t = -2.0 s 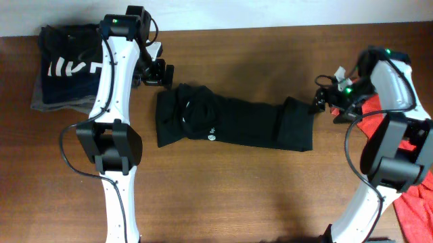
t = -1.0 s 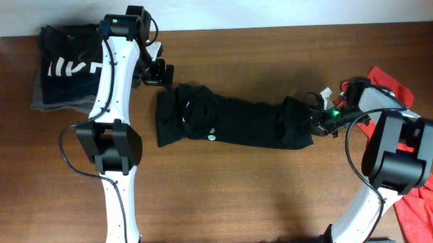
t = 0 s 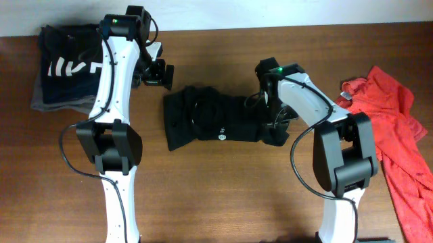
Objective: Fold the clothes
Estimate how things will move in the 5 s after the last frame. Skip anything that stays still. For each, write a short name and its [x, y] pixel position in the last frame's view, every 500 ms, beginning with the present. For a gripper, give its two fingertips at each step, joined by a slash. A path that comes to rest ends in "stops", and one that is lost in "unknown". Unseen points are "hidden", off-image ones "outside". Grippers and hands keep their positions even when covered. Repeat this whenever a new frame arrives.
robot's left gripper: [139, 87]/[170, 88] [139, 87]/[170, 88] [139, 87]/[170, 88] [139, 87]/[170, 88] [139, 88]/[170, 88] [139, 89]/[170, 89] [139, 88]/[170, 89] [139, 89]/[170, 90] [142, 89]/[173, 89] [148, 92]/[177, 90] [160, 116]/[182, 108]
robot's right gripper: [277, 125]/[277, 125] [303, 109]/[303, 109] [284, 107]/[285, 107] [266, 110]/[267, 110] [224, 122]/[247, 114] [263, 87]/[268, 87] [240, 107]/[240, 107] [241, 105]/[243, 106] [238, 104]/[240, 104] [250, 80]/[270, 84] [272, 79]/[295, 82]

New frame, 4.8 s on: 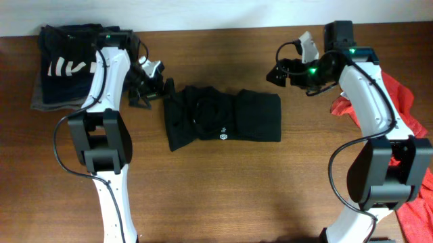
black shirt with small white logo: [221, 117] [221, 117] [225, 116] [229, 115] [234, 115] [213, 112] [186, 110] [205, 119] [210, 119] [215, 119] [217, 118]
robot's left gripper: [153, 109]/[178, 103] [171, 121]/[190, 111] [179, 120]/[194, 111] [189, 118]/[205, 112] [199, 118]/[208, 117] [182, 119]/[183, 119] [157, 95]/[159, 95] [195, 103]/[196, 103] [207, 111]/[212, 112] [224, 116]/[245, 124] [208, 88]/[234, 97]
robot's right gripper: [269, 78]/[292, 82] [272, 79]/[296, 82] [272, 80]/[296, 81] [272, 80]/[296, 82] [272, 80]/[296, 83] [274, 84]/[298, 86] [261, 87]/[286, 87] [256, 92]/[281, 93] [270, 88]/[295, 91] [275, 83]/[300, 87] [283, 79]/[304, 87]

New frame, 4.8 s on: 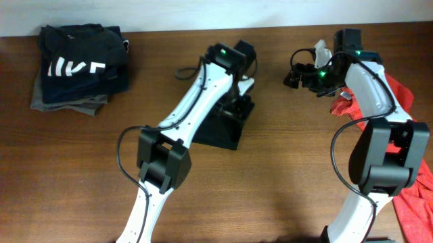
black shirt with small white logo: [218, 119] [216, 116] [215, 114] [219, 114] [226, 113] [230, 111] [231, 110] [231, 110] [231, 110] [232, 110] [244, 114]
robot's left gripper: [222, 113]/[244, 122] [154, 67]/[184, 67] [125, 68]/[159, 60] [126, 72]/[160, 65] [128, 74]/[161, 67] [128, 73]/[161, 66] [130, 71]/[163, 64] [159, 72]/[187, 71] [192, 97]/[211, 95] [213, 109]/[228, 105] [229, 111]/[230, 110]
robot's right gripper: [285, 82]/[309, 88] [267, 81]/[269, 81] [203, 95]/[203, 95] [211, 107]/[211, 107] [231, 96]/[231, 96] [230, 114]/[231, 114] [235, 133]/[237, 134] [260, 96]/[286, 101] [269, 95]/[295, 101] stops

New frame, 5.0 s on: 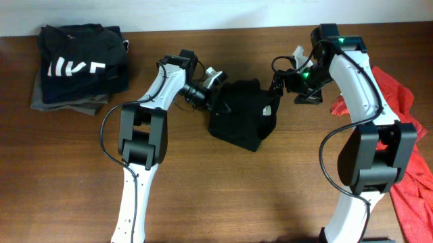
black shirt with small white logo: [244, 114] [215, 88] [187, 63] [153, 36] [123, 27] [99, 30] [83, 34] [70, 37] [70, 37] [70, 38] [72, 41]
robot's left gripper: [229, 111]/[230, 110] [223, 95]/[225, 95] [173, 56]/[176, 57] [139, 33]/[142, 33] [105, 27]/[109, 27] [79, 32]/[83, 31] [65, 50]/[71, 48] [35, 63]/[61, 52] [25, 32]/[50, 25] outside [66, 28]/[68, 28]

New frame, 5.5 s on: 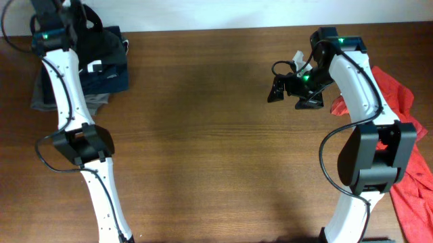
robot's left gripper: [69, 3]/[70, 3] [81, 34]/[85, 33] [63, 12]/[93, 6] outside [74, 4]/outside [76, 7]/[112, 3] [79, 19]/[115, 14] [80, 22]/[116, 17] [80, 22]/[116, 17] [81, 25]/[117, 20] [81, 26]/[117, 21]
robot's right gripper: [269, 100]/[296, 107] [269, 100]/[296, 106] [279, 86]/[307, 93] [307, 99]/[343, 106] [343, 121]/[388, 133] [354, 133]/[402, 147] [352, 134]/[399, 147] [379, 147]/[429, 165] [355, 148]/[397, 159] [341, 136]/[381, 142] [338, 133]/[376, 138]

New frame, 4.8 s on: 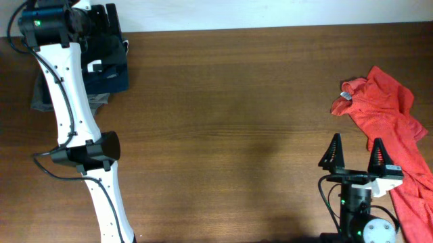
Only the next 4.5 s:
robot's left gripper: [81, 26]/[117, 21] [81, 26]/[117, 21] [82, 26]/[117, 21] [81, 26]/[117, 21] [82, 26]/[117, 21] [81, 26]/[117, 21] [86, 43]/[121, 37] [115, 55]/[151, 56] [115, 105]/[151, 105] [111, 138]/[148, 138]
robot's right gripper: [338, 133]/[377, 138] [340, 133]/[379, 137] [333, 135]/[371, 138] [324, 137]/[359, 141] [315, 143]/[349, 148] stops

